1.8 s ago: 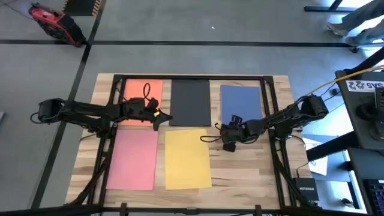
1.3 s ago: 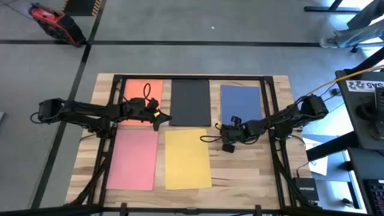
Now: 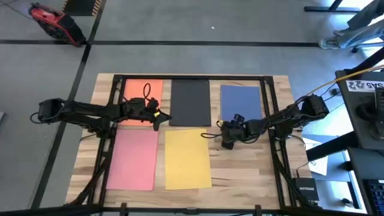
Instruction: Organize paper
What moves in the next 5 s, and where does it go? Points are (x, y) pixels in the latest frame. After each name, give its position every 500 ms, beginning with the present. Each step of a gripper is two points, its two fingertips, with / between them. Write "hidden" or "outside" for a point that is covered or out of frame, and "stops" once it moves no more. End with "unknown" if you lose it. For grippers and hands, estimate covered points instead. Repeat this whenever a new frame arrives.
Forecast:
blue paper sheet: (241, 109) (241, 110) (238, 116) (236, 138) (237, 155) (239, 167) (241, 174) (244, 173) (246, 172) stops
right gripper: (223, 130)/(224, 126) (224, 130)/(224, 128) (221, 136)/(222, 134) (220, 158)/(221, 156) (224, 176)/(224, 174) (225, 188)/(226, 186) (222, 191)/(222, 188) (224, 189)/(225, 187) (223, 189)/(223, 185) (221, 188)/(222, 183) (217, 167)/(218, 161)

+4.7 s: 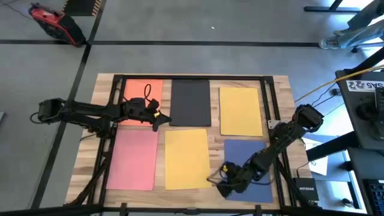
right gripper: (221, 188)/(221, 182) (215, 152)/(216, 146) (215, 139)/(217, 133) (217, 138)/(220, 131) (219, 138)/(221, 131) (220, 136)/(223, 130) (222, 135)/(224, 130) (224, 134)/(226, 129) (226, 134)/(228, 128) stops

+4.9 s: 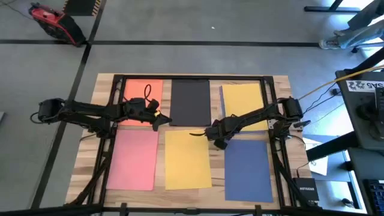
yellow paper sheet: (244, 107) (244, 107) (244, 107) (245, 106) (237, 114) (213, 136) (199, 144) (191, 154) (185, 161) stops
left gripper: (172, 121)/(172, 119) (172, 121)/(172, 119) (172, 121)/(172, 119) (172, 121)/(172, 119) (172, 120)/(172, 118) (173, 113)/(173, 111) (170, 105)/(170, 103) (169, 103)/(169, 101) (169, 104)/(169, 103) (169, 113)/(169, 111) (161, 139)/(162, 137)
right gripper: (228, 131)/(229, 127) (227, 131)/(228, 127) (228, 130)/(229, 127) (228, 130)/(229, 127) (220, 136)/(220, 133) (195, 154)/(196, 152) (180, 162)/(180, 159) (171, 173)/(171, 170) (170, 179)/(170, 176) (170, 179)/(172, 173) (185, 163)/(187, 157)

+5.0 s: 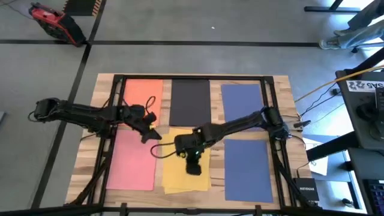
right gripper: (185, 163)/(187, 157) (203, 149)/(205, 144) (209, 144)/(211, 140) (209, 142)/(210, 138) (208, 139)/(209, 135) (207, 136)/(208, 133) stops

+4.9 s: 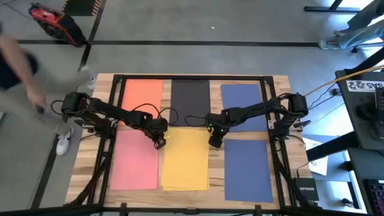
left gripper: (165, 139)/(167, 136) (169, 137)/(170, 134) (167, 136)/(169, 134) (168, 135)/(170, 132) (167, 133)/(168, 131) (168, 134)/(170, 132) (171, 135)/(172, 132) (169, 136)/(170, 133) (170, 136)/(172, 133) (170, 136)/(172, 133) (167, 148)/(169, 145)
right gripper: (209, 135)/(210, 132) (208, 135)/(208, 132) (207, 134)/(208, 131) (207, 134)/(207, 131) (207, 134)/(207, 131) (207, 134)/(208, 131) (208, 134)/(209, 131) (208, 134)/(209, 131) (207, 134)/(208, 131) (209, 135)/(210, 132) (211, 148)/(212, 145)

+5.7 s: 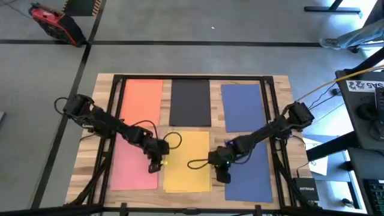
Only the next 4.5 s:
left gripper: (163, 164)/(164, 162) (161, 172)/(164, 169) (161, 176)/(164, 173) (163, 176)/(165, 173) (164, 178)/(166, 176) (165, 179)/(168, 176) (167, 179)/(169, 176) (167, 179)/(169, 176) (168, 177)/(170, 175) (169, 175)/(171, 172)
right gripper: (214, 167)/(215, 164) (214, 173)/(215, 170) (214, 178)/(214, 175) (212, 179)/(213, 176) (211, 181)/(212, 178) (211, 181)/(212, 178) (211, 182)/(212, 179) (212, 182)/(212, 179) (214, 181)/(214, 178) (215, 178)/(216, 175)

